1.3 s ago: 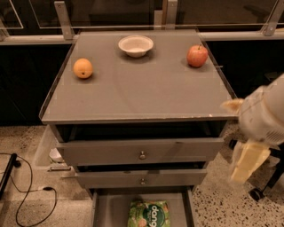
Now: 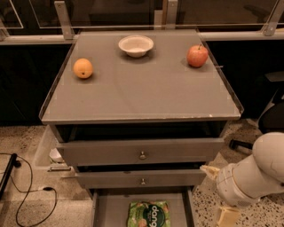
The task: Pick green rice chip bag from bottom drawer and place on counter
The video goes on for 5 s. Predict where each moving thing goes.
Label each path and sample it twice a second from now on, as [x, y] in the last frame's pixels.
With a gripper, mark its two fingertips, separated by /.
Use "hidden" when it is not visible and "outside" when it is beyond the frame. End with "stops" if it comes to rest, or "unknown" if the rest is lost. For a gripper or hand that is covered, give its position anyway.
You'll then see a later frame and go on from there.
robot gripper: [201, 168]/[220, 225] [195, 180]/[211, 225] [189, 192]/[201, 225] [186, 195]/[196, 225] [183, 198]/[191, 225] [178, 191]/[181, 225] [176, 188]/[177, 225] [172, 190]/[171, 225] [164, 197]/[163, 225] [156, 199]/[155, 225] [152, 199]/[151, 225]

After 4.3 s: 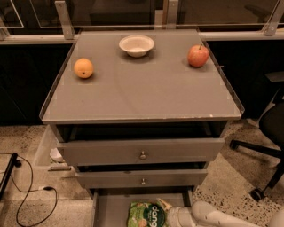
green rice chip bag: [149, 218] [149, 218] [149, 218] [149, 218] [149, 218] [149, 217] [148, 217] [149, 217] [154, 215] [162, 211] [171, 204]
robot gripper: [158, 199]/[157, 225] [153, 199]/[152, 225] [150, 199]/[149, 225] [150, 201]/[148, 225] [148, 206]/[148, 225] [147, 208]/[146, 224] [146, 209]/[144, 223] [146, 209]/[144, 222] [152, 208]/[150, 220] [160, 204]/[159, 215] [169, 196]/[168, 207]

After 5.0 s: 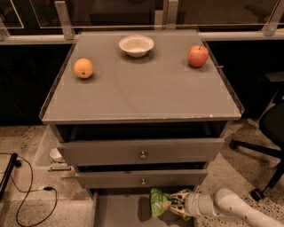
green rice chip bag: [171, 204] [170, 204] [172, 203] [177, 200] [186, 190] [188, 188] [188, 185] [184, 166] [181, 141] [179, 124] [178, 110]
robot gripper: [169, 196]/[168, 207] [169, 197]/[167, 207] [171, 197]/[170, 208] [176, 194]/[177, 206] [186, 184]/[188, 197] [189, 181]/[190, 194] [189, 177]/[190, 192] [186, 158]/[188, 175] [183, 129]/[184, 149] [182, 110]/[182, 132] [180, 97]/[181, 117]

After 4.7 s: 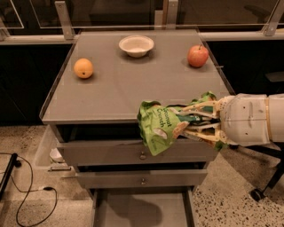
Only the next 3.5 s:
green rice chip bag: [179, 124] [178, 103] [173, 90] [166, 81] [162, 78] [160, 79] stops
robot gripper: [182, 110]/[182, 132] [179, 90]/[181, 109] [174, 77]/[174, 94] [168, 66]/[166, 82] [164, 64]/[161, 79] [163, 65]/[158, 80] stops

